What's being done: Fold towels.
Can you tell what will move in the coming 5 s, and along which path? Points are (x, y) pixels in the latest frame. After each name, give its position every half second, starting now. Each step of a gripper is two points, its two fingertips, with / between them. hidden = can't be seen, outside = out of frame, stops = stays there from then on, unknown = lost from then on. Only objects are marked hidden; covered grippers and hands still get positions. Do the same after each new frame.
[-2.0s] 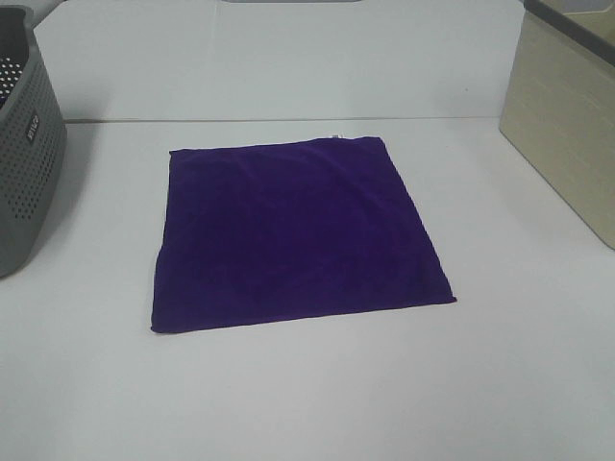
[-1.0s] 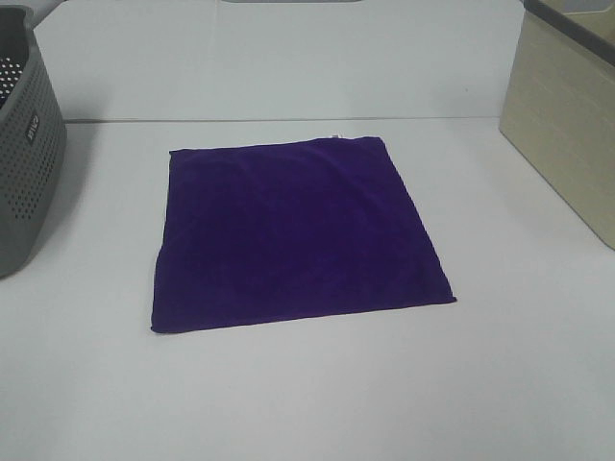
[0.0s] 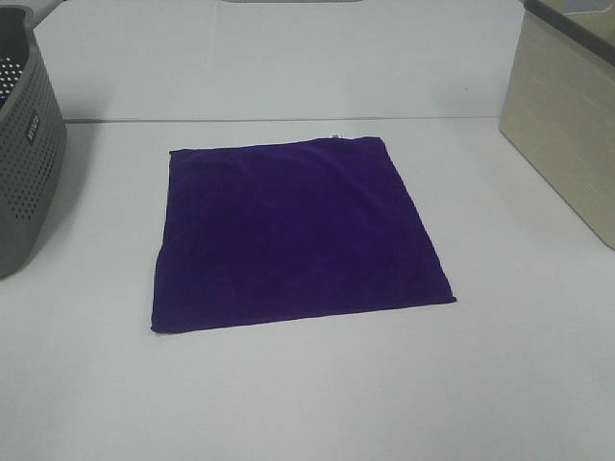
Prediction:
left gripper: outside outside outside outside outside (86, 196)/(19, 225) (139, 228)/(65, 257) (150, 249)/(78, 283) (156, 271)/(86, 305) (158, 280)/(91, 314) (162, 279)/(97, 315)
right gripper: outside outside outside outside outside (453, 173)/(512, 205) (424, 215)/(474, 250) (423, 227)/(473, 262) (417, 236)/(465, 276) (426, 244)/(476, 280) (442, 251)/(500, 279)

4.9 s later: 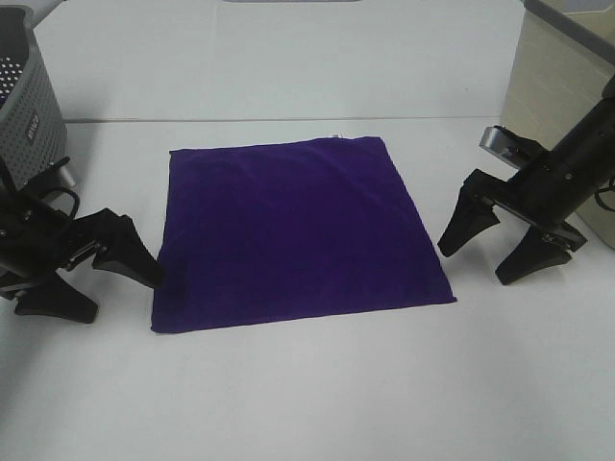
purple towel: (293, 235) (293, 235) (295, 234) (301, 231) (303, 232) (303, 240) (306, 220) (305, 195) stops
left gripper: (160, 279)/(95, 315) (174, 280)/(110, 315) (209, 285)/(147, 311) (253, 290)/(209, 301) (225, 303)/(218, 308) (204, 301)/(197, 306) (205, 254)/(198, 258) (237, 178)/(231, 180) (238, 169)/(231, 171) (235, 164)/(225, 167) (208, 161)/(176, 162)
right gripper: (442, 251)/(500, 279) (440, 248)/(496, 278) (418, 247)/(468, 272) (382, 259)/(409, 265) (390, 269)/(396, 273) (400, 278)/(406, 282) (403, 232)/(408, 236) (387, 163)/(394, 165) (386, 161)/(393, 163) (385, 163)/(394, 166) (385, 164)/(420, 171)

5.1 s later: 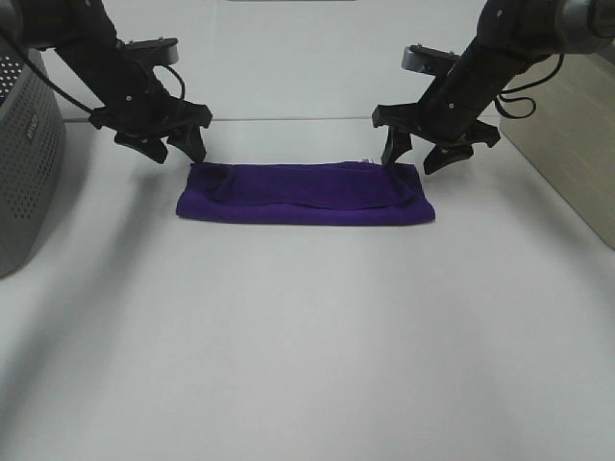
purple towel: (306, 195) (306, 195) (306, 195) (309, 195) (325, 196) (338, 196) (326, 192) (314, 188) (305, 185) stops
left gripper: (201, 160)/(162, 160) (203, 165)/(155, 172) (215, 171)/(164, 186) (225, 178)/(182, 197) (241, 190)/(217, 201) (260, 200)/(252, 204) (303, 174)/(283, 182) (346, 148)/(314, 159) (378, 129)/(336, 143) outside outside
right gripper: (385, 164)/(427, 172) (397, 141)/(451, 146) (410, 142)/(465, 146) (410, 142)/(465, 146) (411, 139)/(466, 143) (414, 133)/(469, 137) (448, 87)/(500, 87) (483, 40)/(530, 37) (485, 20)/(528, 14) (397, 73)/(438, 66) (309, 127)/(348, 119)

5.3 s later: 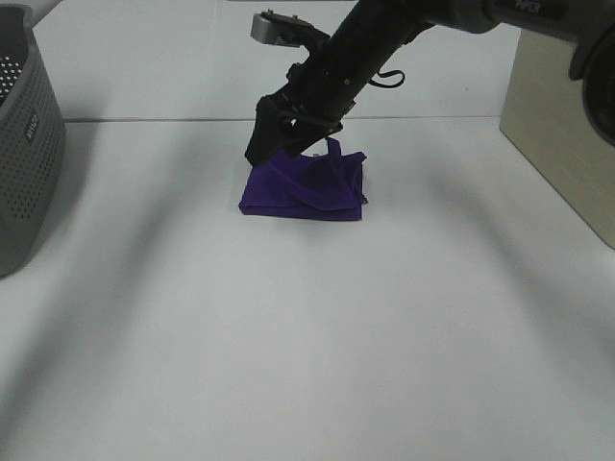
purple towel: (305, 185) (305, 185) (305, 185) (305, 185) (305, 185) (317, 181) (332, 178) stops
right gripper: (251, 162)/(287, 154) (289, 159)/(325, 154) (326, 155)/(363, 154) (327, 133)/(359, 137) (273, 164)/(298, 168) (304, 172)/(330, 171) (321, 170)/(349, 167) (329, 65)/(374, 69) outside outside outside

